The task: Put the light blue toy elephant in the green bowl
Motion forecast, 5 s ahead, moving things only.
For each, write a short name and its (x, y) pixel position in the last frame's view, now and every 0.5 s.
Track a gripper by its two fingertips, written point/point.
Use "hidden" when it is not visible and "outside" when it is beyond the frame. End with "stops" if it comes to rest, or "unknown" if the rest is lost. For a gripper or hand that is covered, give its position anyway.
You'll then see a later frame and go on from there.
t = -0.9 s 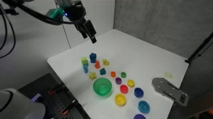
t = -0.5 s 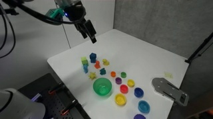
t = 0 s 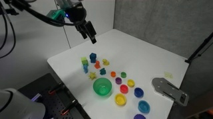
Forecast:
light blue toy elephant: (86, 68) (86, 68) (86, 68) (86, 68) (86, 68) (86, 68) (86, 68) (86, 68) (86, 68) (87, 68) (92, 66)
gripper: (94, 44)/(86, 39) (94, 48)/(87, 43) (93, 56)/(86, 51) (88, 60)/(81, 55) (87, 60)/(81, 55) (90, 63)/(82, 59) (89, 63)/(81, 60) (89, 66)/(81, 63) (87, 67)/(82, 66) (89, 67)/(86, 66) (93, 65)/(91, 64)

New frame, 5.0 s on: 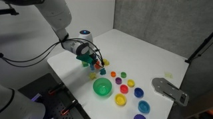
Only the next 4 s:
light blue toy elephant: (92, 66) (95, 71) (99, 75) (102, 80) (100, 84) (99, 88) (104, 89) (106, 88) (106, 88)
gripper: (93, 65)/(91, 64) (100, 65)/(97, 64) (104, 69)/(102, 67) (103, 78)/(102, 76) (101, 83)/(100, 82) (103, 86)/(99, 81) (105, 83)/(99, 75) (102, 74)/(96, 67) (99, 58)/(92, 52)

